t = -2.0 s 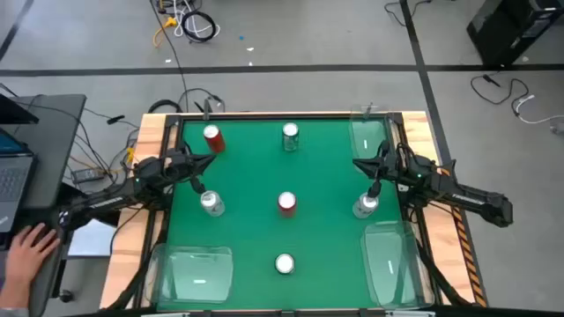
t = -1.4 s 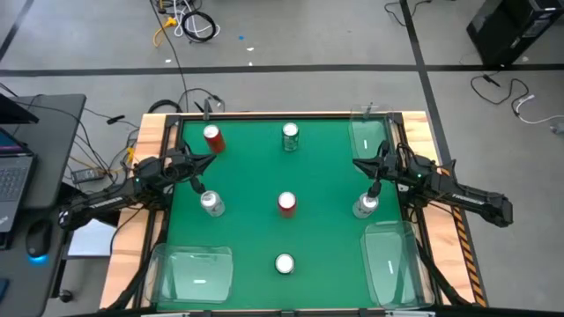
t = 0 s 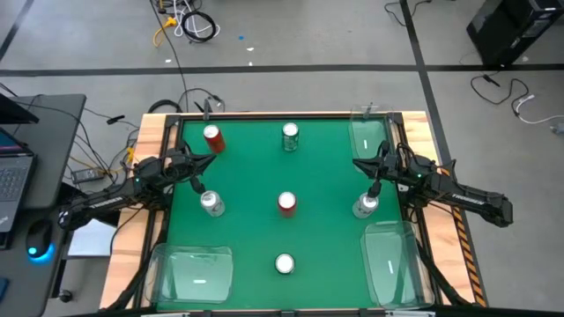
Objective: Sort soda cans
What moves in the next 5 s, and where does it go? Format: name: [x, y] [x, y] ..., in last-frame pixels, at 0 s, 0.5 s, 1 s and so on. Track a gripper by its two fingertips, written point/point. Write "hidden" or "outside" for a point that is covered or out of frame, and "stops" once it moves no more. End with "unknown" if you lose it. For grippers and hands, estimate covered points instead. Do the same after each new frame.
robot's left gripper: [217, 156]/[217, 156] [217, 156]/[217, 156] [212, 151]/[212, 152] [213, 157]/[214, 158] [226, 176]/[226, 177] [220, 171]/[218, 178] [216, 171]/[214, 177] [215, 189]/[215, 197] [211, 192]/[211, 207] [206, 188]/[210, 209] [210, 190]/[214, 211]

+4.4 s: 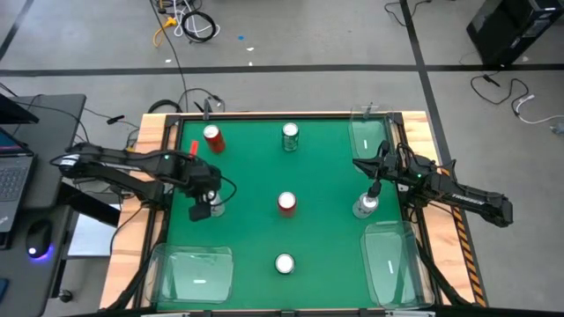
silver soda can: [212, 203] [212, 203] [211, 203] [207, 200] [189, 224] hidden hidden hidden hidden hidden hidden
robot's left gripper: [207, 189]/[210, 209] [209, 190]/[213, 212] [214, 194]/[216, 210] [206, 189]/[207, 207] [195, 216]/[200, 234] [165, 248]/[176, 264] [168, 272]/[182, 287] [169, 267]/[181, 283] [175, 269]/[185, 286] [178, 265]/[190, 286] [176, 264]/[187, 285]

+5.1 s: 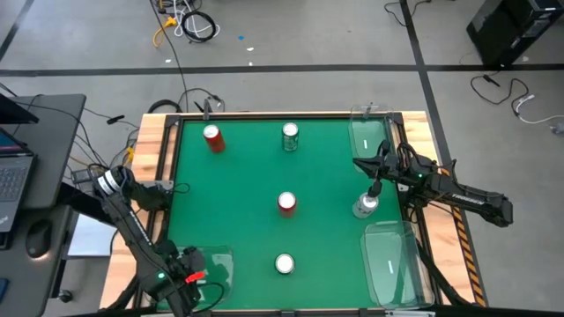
robot's left gripper: [176, 263]/[187, 284] [194, 250]/[201, 272] [233, 225]/[233, 233] [265, 211]/[265, 211] [282, 195]/[282, 195] [275, 196]/[274, 196] [272, 189]/[272, 189] [273, 170]/[273, 170] [270, 154]/[270, 154] stops
robot's right gripper: [353, 160]/[353, 160] [353, 160]/[353, 160] [353, 160]/[353, 160] [353, 160]/[353, 160] [357, 155]/[357, 155] [373, 146]/[373, 146] [357, 146]/[357, 146] [314, 132]/[316, 126] [291, 132]/[300, 117] [283, 137]/[293, 121] [283, 136]/[291, 124]

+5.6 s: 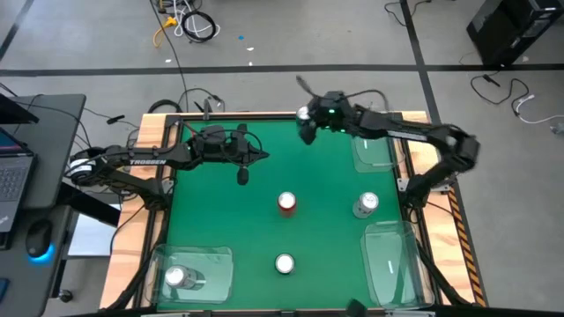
green soda can: [304, 121] [356, 120] [369, 127] [370, 125] [369, 122] [366, 120] [361, 122] stops
robot's right gripper: [298, 119]/[307, 106] [351, 119]/[367, 113] [366, 117]/[381, 117] [366, 118]/[382, 118] [364, 121]/[381, 121] [364, 122]/[381, 122] [358, 129]/[373, 123] [355, 132]/[368, 124] [342, 126]/[357, 117] [345, 107]/[346, 106] [347, 108]/[347, 108]

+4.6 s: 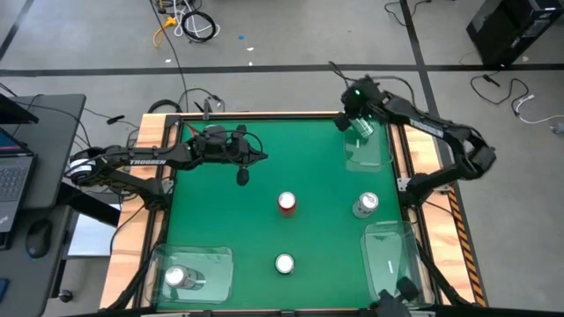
green soda can: [361, 126] [361, 125] [362, 127] [363, 134] [364, 139] [363, 138] [362, 137] [361, 135] [362, 135] [365, 136] [366, 137]
robot's right gripper: [345, 107]/[345, 107] [347, 109]/[347, 109] [352, 115]/[352, 115] [359, 118]/[359, 118] [355, 141]/[359, 136] [354, 148]/[360, 139] [354, 137]/[360, 129] [348, 142]/[355, 134] [356, 131]/[363, 123] [373, 118]/[381, 110] [382, 115]/[390, 109]

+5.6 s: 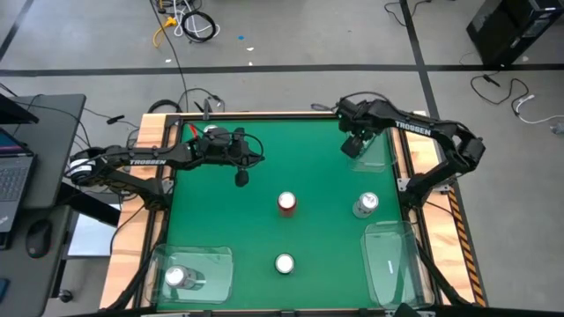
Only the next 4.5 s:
robot's right gripper: [356, 143]/[363, 133] [361, 144]/[369, 133] [356, 146]/[364, 135] [360, 138]/[369, 127] [357, 144]/[365, 134] [360, 145]/[368, 135] [369, 128]/[378, 118] [377, 119]/[387, 110] [381, 108]/[390, 101] [361, 138]/[369, 129]

